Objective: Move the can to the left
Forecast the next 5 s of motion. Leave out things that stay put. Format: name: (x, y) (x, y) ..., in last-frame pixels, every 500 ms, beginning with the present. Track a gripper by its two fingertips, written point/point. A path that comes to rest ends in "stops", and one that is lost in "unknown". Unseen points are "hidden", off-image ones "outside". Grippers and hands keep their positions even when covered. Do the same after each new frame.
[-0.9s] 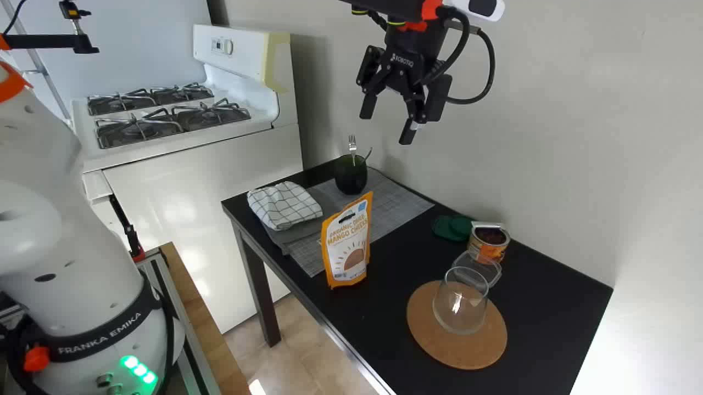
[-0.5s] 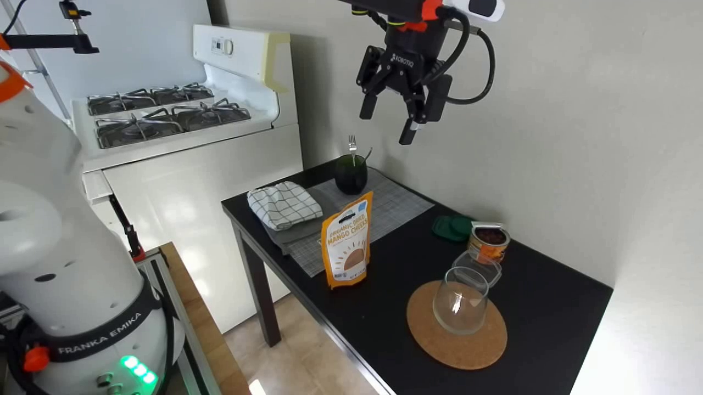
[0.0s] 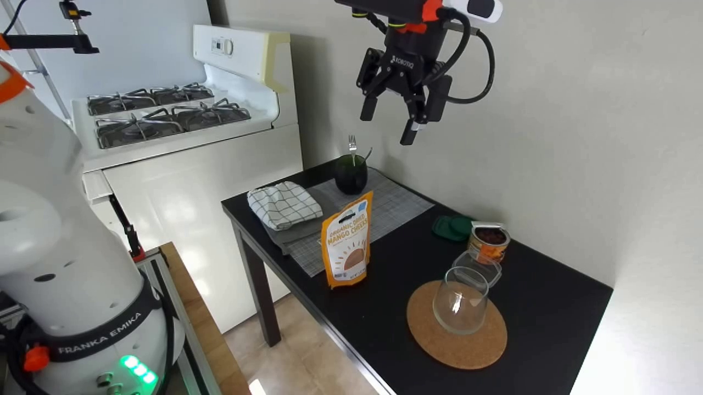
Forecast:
gripper: (407, 145)/(368, 123) (467, 168)/(417, 160) (492, 187)/(440, 179) (512, 162)/(464, 168) (489, 169)/(450, 172) (468, 215)/(432, 210) (488, 240)/(450, 233) (506, 230)/(467, 227) (498, 228)/(466, 226) (486, 228)/(467, 227) (471, 230)/(466, 230)

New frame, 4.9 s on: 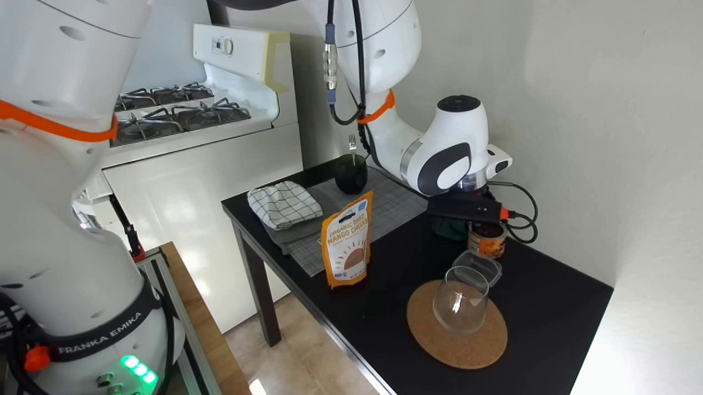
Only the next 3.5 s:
open can with orange label: (487, 239) (475, 227) (447, 214) (411, 201) (404, 206) (409, 213) stops
gripper: (473, 231)/(468, 230) (466, 221)/(462, 221) (422, 187)/(418, 187) (387, 176)/(383, 176) (394, 204)/(390, 203) (400, 204)/(395, 204) (401, 184)/(378, 184) (399, 169)/(367, 175)

